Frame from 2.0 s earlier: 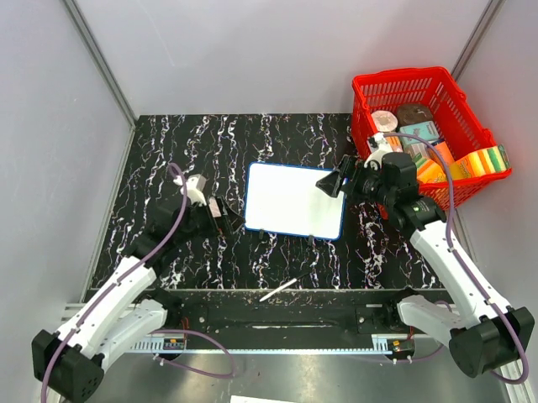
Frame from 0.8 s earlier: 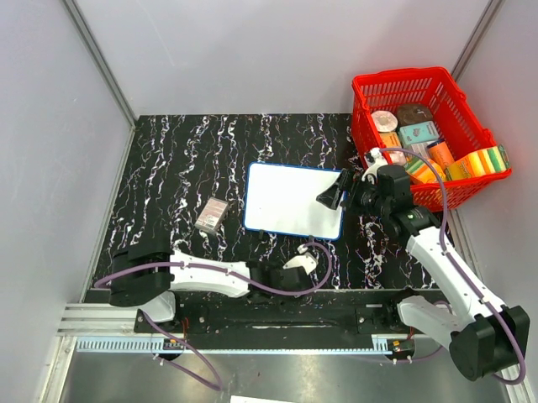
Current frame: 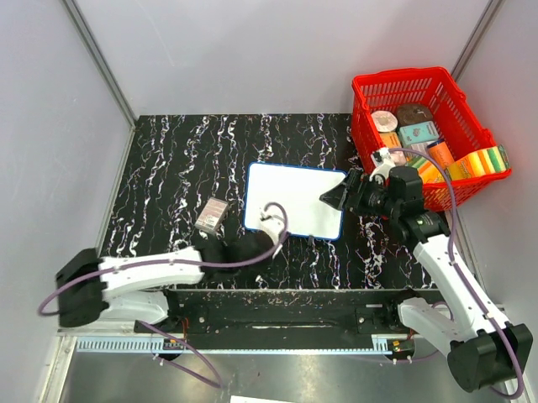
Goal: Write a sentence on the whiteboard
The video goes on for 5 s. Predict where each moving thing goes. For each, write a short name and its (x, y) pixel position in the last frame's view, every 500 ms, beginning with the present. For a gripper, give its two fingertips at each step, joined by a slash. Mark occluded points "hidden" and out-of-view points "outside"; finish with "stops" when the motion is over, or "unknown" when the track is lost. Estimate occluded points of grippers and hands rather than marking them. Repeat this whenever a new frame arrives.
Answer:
white marker with black cap: (269, 258) (277, 225) (277, 228) (281, 226) (287, 220) (291, 216) (292, 216) (293, 216) (294, 217) stops
robot's left gripper: (270, 260)/(270, 260) (275, 231)/(275, 231) (278, 230)/(278, 230) (273, 227)/(287, 237) (283, 239)/(283, 239) (283, 240)/(283, 240) stops
robot's right gripper: (321, 197)/(341, 201) (286, 213)/(299, 211) (277, 212)/(281, 212) (284, 208)/(285, 208) (284, 207)/(293, 206) (281, 224)/(286, 218) (282, 227)/(283, 225) stops

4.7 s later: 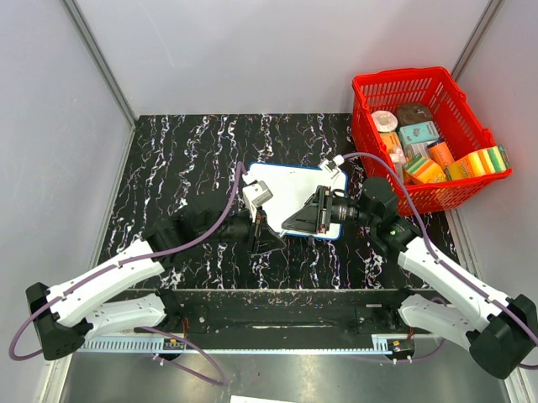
white marker with black cap: (296, 217) (297, 220) (303, 224) (315, 233) (326, 240) (329, 229) (317, 221) (316, 218) (328, 223) stops
robot's left gripper: (285, 243)/(285, 244) (284, 244)/(284, 245) (272, 231)/(287, 249) (246, 254)/(266, 262) (236, 252)/(259, 256) (236, 248)/(259, 252) (234, 244)/(257, 247) (233, 255)/(254, 257) (232, 259)/(254, 261) (244, 244)/(263, 245) (248, 241)/(267, 244)
robot's right gripper: (282, 225)/(284, 223) (283, 225)/(284, 225) (290, 227)/(291, 226) (311, 233)/(313, 232) (320, 237)/(322, 236) (322, 226)/(325, 226) (309, 209)/(312, 209) (308, 218)/(310, 218) (321, 222)/(324, 222) stops

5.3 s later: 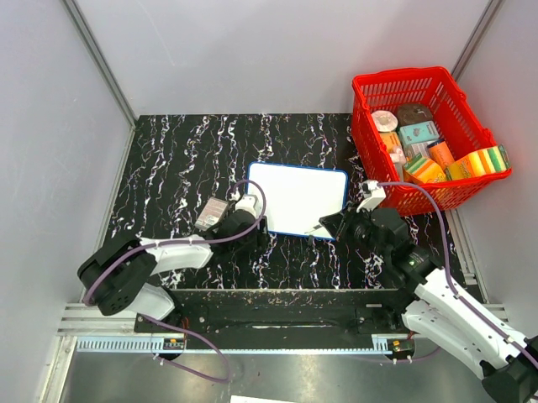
blue-framed whiteboard: (295, 201) (298, 199) (297, 203) (301, 210) (303, 214) stops
robot's left gripper: (252, 237)/(269, 239) (261, 232)/(267, 232) (265, 240)/(268, 241) (273, 256)/(278, 256) (266, 275)/(289, 278) (259, 243)/(281, 249) (236, 222)/(253, 221) (232, 220)/(246, 219) (239, 216)/(251, 217) (253, 196)/(261, 197) (259, 194)/(261, 195)

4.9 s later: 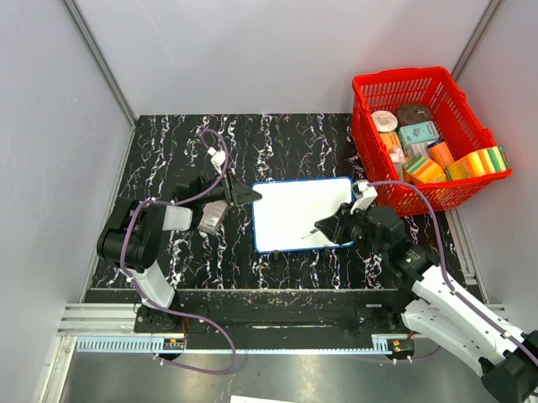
white marker with black cap: (322, 227) (317, 221) (315, 217) (314, 213) (312, 209) (301, 189) (285, 188) (282, 188) (282, 189) (283, 191) (284, 196)
robot's left gripper: (259, 193)/(262, 195) (262, 198)/(262, 198) (263, 201)/(265, 203) (268, 207)/(268, 207) (259, 210)/(259, 210) stops
robot's right gripper: (316, 223)/(319, 223) (311, 218)/(314, 217) (308, 207)/(310, 207) (307, 206)/(310, 205) (306, 205)/(309, 204) (297, 185)/(300, 184) (273, 183)/(276, 181) (270, 184)/(273, 183) (272, 186)/(275, 185) (272, 189)/(275, 187) (275, 193)/(278, 192)

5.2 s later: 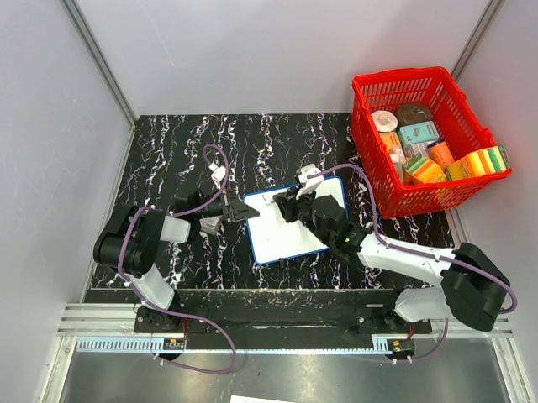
robot's right gripper: (275, 196)/(278, 194) (276, 198)/(279, 196) (272, 189)/(275, 188) (273, 190)/(276, 189) (274, 190)/(277, 189) (276, 189)/(280, 187) (282, 188)/(285, 187) (283, 186)/(286, 185) (281, 182)/(284, 181) (281, 185)/(284, 184) (283, 192)/(286, 190)

